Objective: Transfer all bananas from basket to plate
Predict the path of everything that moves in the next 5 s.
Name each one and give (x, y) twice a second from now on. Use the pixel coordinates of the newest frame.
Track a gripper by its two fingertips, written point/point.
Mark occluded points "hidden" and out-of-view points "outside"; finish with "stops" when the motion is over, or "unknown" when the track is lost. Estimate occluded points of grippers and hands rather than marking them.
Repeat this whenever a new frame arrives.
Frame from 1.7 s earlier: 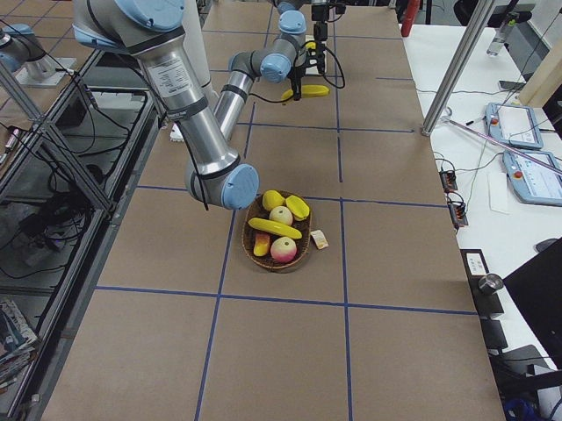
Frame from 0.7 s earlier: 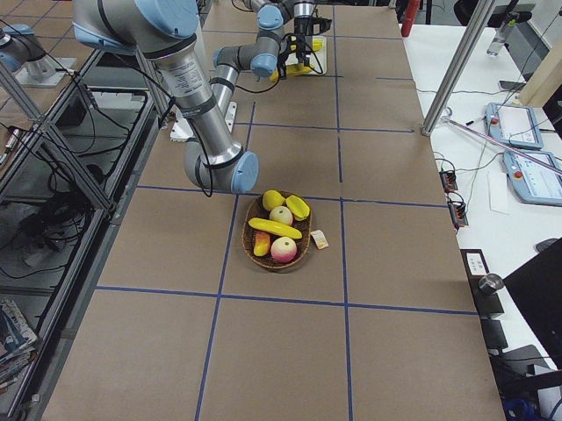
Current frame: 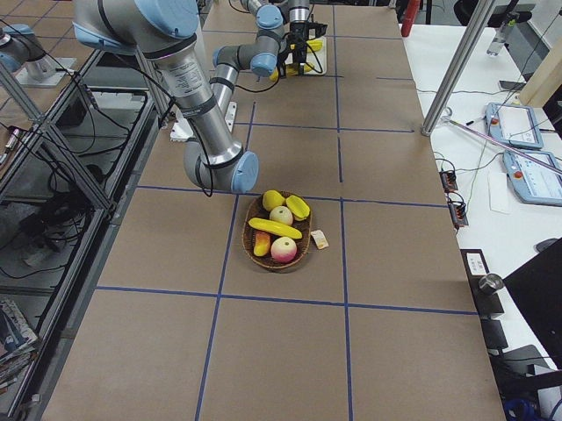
yellow banana: (288, 70) (294, 66) (301, 62) (302, 59) (302, 57) stops
robot's left gripper: (297, 77)/(300, 76) (300, 76)/(302, 75) (309, 69)/(312, 69) (312, 54)/(315, 56) (303, 48)/(305, 51) (305, 49)/(308, 54) (306, 42)/(312, 51) (309, 37)/(315, 45) stops
robot's right gripper: (282, 69)/(284, 77) (280, 61)/(283, 78) (279, 57)/(283, 77) (289, 66)/(292, 86) (292, 69)/(294, 89) (292, 71)/(295, 91) (294, 86)/(294, 106) (285, 119)/(283, 140) (285, 164)/(279, 187) (284, 200)/(277, 224) (278, 206)/(271, 229)

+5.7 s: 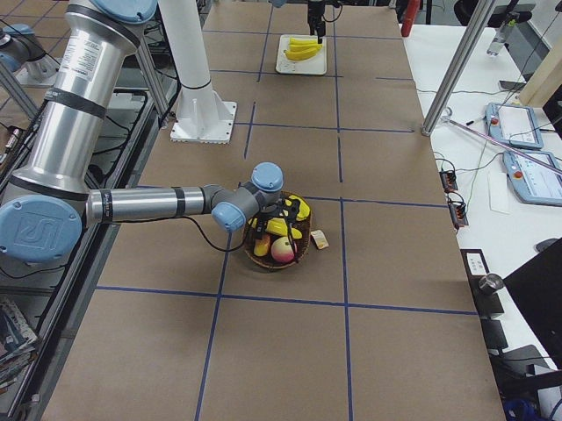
yellow banana: (275, 228) (287, 209) (299, 190) (307, 156) (312, 107) (307, 89) (300, 81) (293, 72) (295, 71) (298, 69) (300, 67)
robot's left gripper: (311, 36)/(318, 44) (311, 36)/(318, 45) (309, 40)/(316, 49) (310, 45)/(316, 52) (313, 57)/(319, 58) (311, 66)/(319, 64) (304, 70)/(311, 68) (297, 77)/(304, 76) (298, 80)/(302, 79) (300, 79)/(304, 79) (306, 70)/(309, 73)
robot's right gripper: (267, 214)/(261, 236) (267, 215)/(264, 225) (277, 193)/(275, 203) (306, 149)/(305, 159) (305, 102)/(307, 110) (288, 82)/(290, 90) (284, 75)/(286, 83) (285, 72)/(287, 80) (284, 71)/(287, 82) (281, 61)/(286, 80) (285, 64)/(289, 83)

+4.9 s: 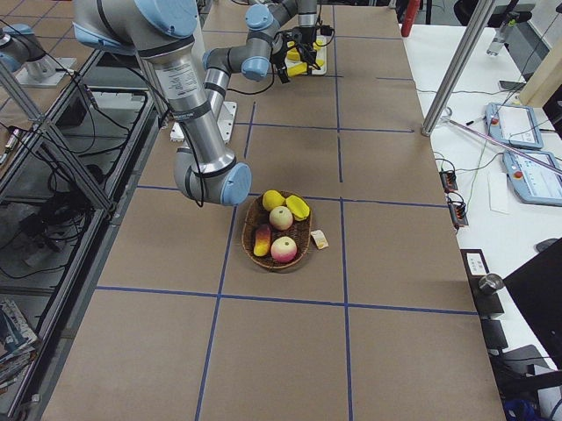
robot's left gripper: (305, 73)/(308, 75) (306, 60)/(308, 64) (304, 54)/(306, 59) (303, 49)/(306, 58) (310, 36)/(312, 46) (319, 9)/(319, 19) outside outside stops
robot's right gripper: (283, 61)/(288, 81) (291, 72)/(294, 92) (296, 77)/(299, 97) (312, 96)/(315, 117) (330, 144)/(338, 163) (347, 205)/(359, 230) (345, 239)/(357, 268) (337, 255)/(347, 285) (330, 265)/(338, 296) (327, 269)/(333, 301) (313, 275)/(318, 308)

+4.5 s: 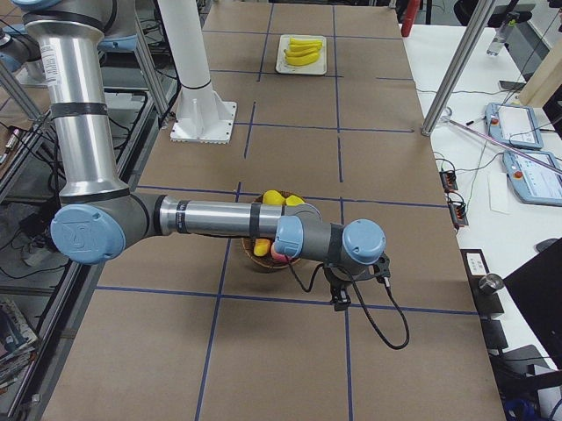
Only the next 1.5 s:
robot's right gripper: (327, 269)/(333, 301) (314, 275)/(319, 307) (300, 270)/(302, 302) (300, 270)/(301, 302)

